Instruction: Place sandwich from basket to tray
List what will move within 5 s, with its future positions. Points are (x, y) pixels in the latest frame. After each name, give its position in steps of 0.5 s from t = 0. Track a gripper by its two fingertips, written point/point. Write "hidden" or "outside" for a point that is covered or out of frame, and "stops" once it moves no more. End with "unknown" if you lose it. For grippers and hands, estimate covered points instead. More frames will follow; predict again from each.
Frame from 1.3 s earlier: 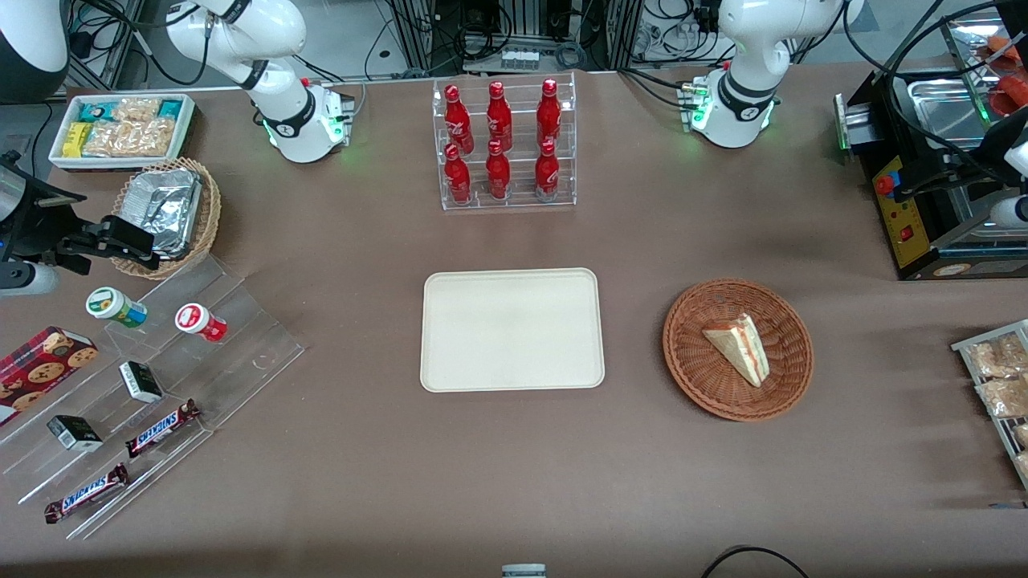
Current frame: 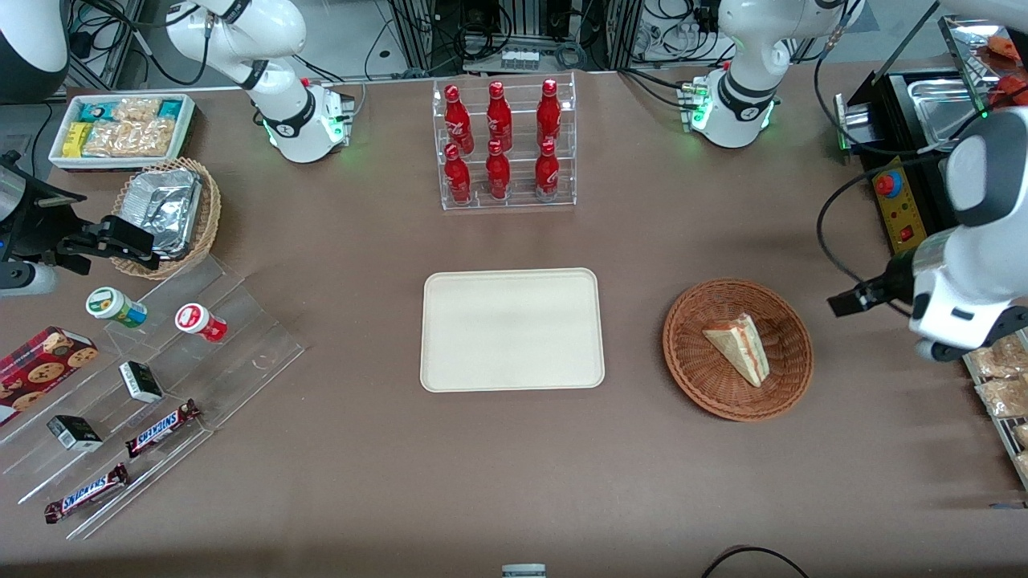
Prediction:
gripper: (834, 303)/(886, 278) (791, 347)/(830, 314) (778, 354)/(814, 320) (756, 356)/(791, 323) (747, 362)/(780, 330) (740, 364)/(772, 332) (727, 364)/(757, 332) (728, 354)/(759, 323) (725, 345)/(757, 315) (720, 340)/(749, 312) (734, 332)/(744, 324)

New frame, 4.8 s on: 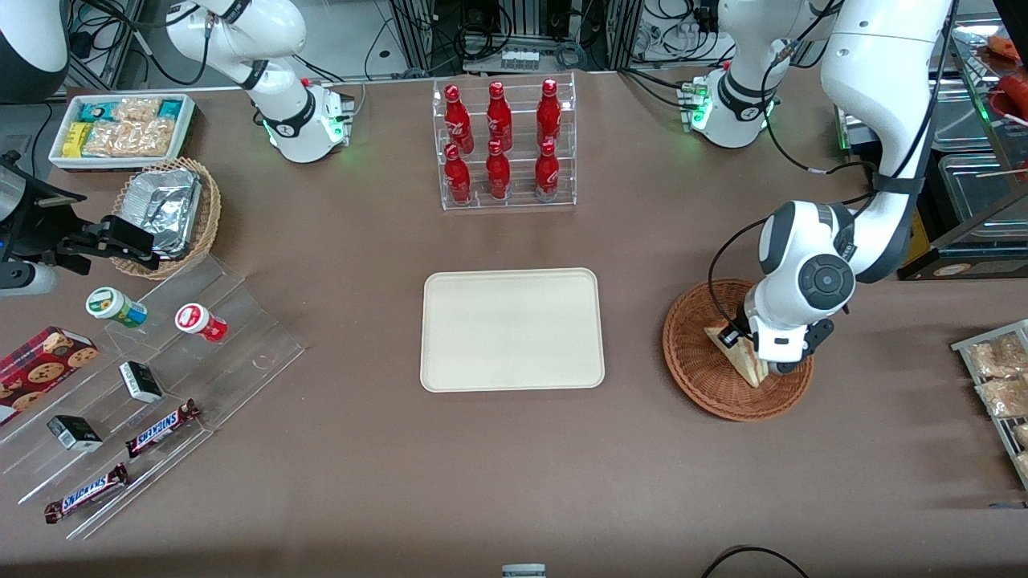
triangular sandwich: (739, 347) (757, 347) (731, 347) (638, 342) (566, 336) (538, 330) (528, 328) stops
gripper: (727, 334)/(742, 320) (749, 327)/(756, 321) (730, 321)/(736, 316) (621, 303)/(628, 301) (547, 305)/(554, 303) (528, 302)/(534, 301) (529, 305)/(535, 304) (513, 307)/(543, 302) (545, 287)/(596, 272) (647, 254)/(705, 233) (773, 217)/(838, 199)

